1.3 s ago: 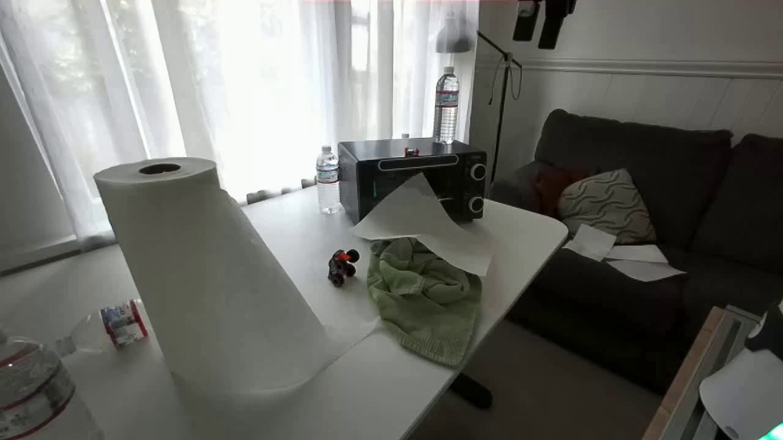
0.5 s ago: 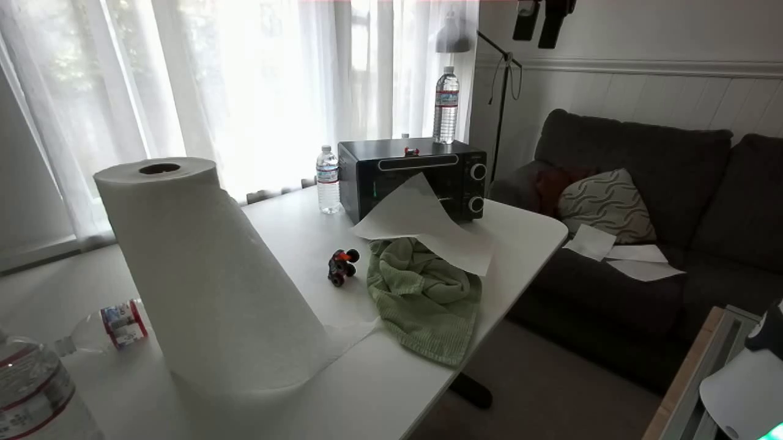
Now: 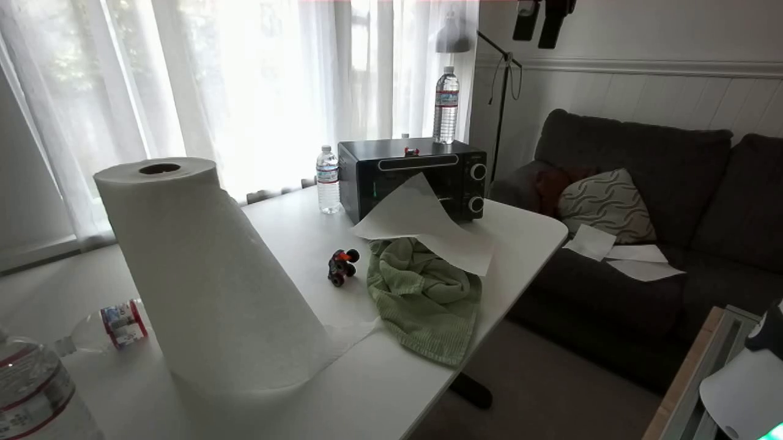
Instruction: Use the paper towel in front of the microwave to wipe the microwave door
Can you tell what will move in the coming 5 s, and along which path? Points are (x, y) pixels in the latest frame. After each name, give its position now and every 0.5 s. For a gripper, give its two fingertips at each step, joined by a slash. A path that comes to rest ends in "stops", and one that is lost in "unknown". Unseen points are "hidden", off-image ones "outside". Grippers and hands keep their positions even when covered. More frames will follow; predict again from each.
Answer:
gripper: (546, 48)/(523, 42) (525, 77)/(498, 74) (503, 128)/(467, 123) (495, 173)/(452, 169) (486, 194)/(443, 189) (483, 203)/(440, 197) (462, 228)/(422, 219) (447, 235)/(415, 226) (432, 240)/(419, 236) (423, 232)/(423, 232) (426, 226)/(426, 225)

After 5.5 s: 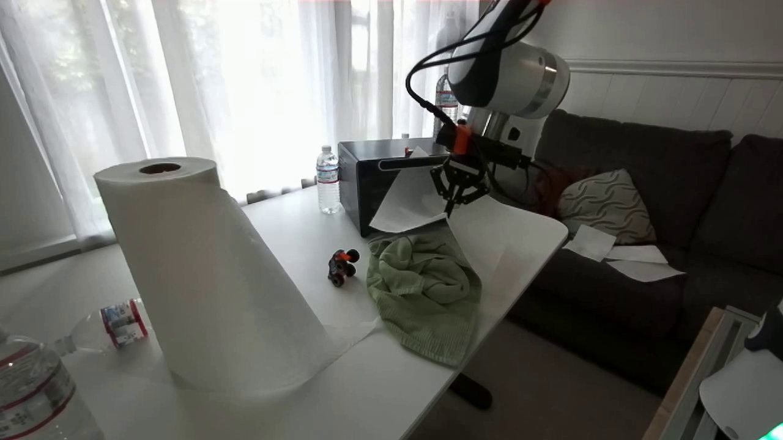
white paper towel sheet: (445, 218) (463, 218) (464, 217) (451, 213) (437, 211) (422, 210) (406, 210) (397, 210) (413, 208) (446, 209) (437, 208)
gripper: (446, 217)/(446, 216) (464, 209)/(464, 209) (463, 210)/(462, 209) (448, 207)/(448, 207) (433, 200)/(433, 200) (427, 198)/(427, 198) (406, 203)/(405, 203) (388, 207)/(388, 207) (415, 204)/(415, 204) (445, 198)/(445, 198) (454, 192)/(453, 192)

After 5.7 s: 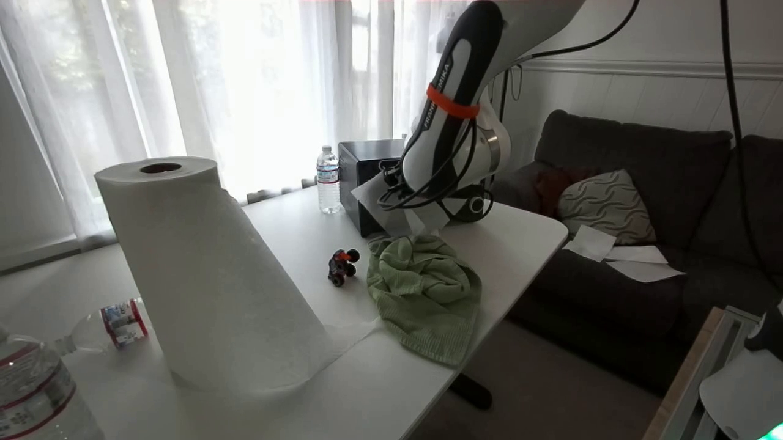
white paper towel sheet: (407, 205) (391, 210) (416, 214) (447, 213) (465, 209) (458, 204) (438, 202) (425, 204) (418, 207) (429, 211) (435, 212)
gripper: (399, 196)/(398, 196) (380, 210)/(379, 210) (406, 217)/(406, 217) (437, 216)/(437, 216) (456, 202)/(456, 202) (440, 196)/(440, 196) (410, 191)/(410, 191) (388, 200)/(387, 200) (398, 207)/(398, 207) (427, 216)/(427, 216) (441, 201)/(441, 201)

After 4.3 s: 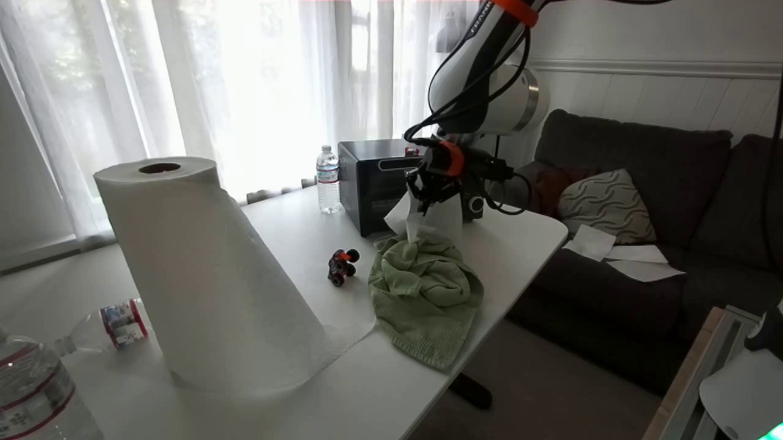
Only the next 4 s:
white paper towel sheet: (427, 211) (433, 210) (438, 217) (444, 224) (448, 230) (441, 234) (453, 243) (461, 248) (460, 248)
gripper: (420, 214)/(420, 214) (435, 211)/(435, 211) (462, 181)/(461, 181) (475, 190)/(474, 190) (450, 217)/(449, 217) (433, 228)/(420, 227) (439, 196)/(406, 193) (448, 166)/(409, 164) (447, 156)/(409, 154)

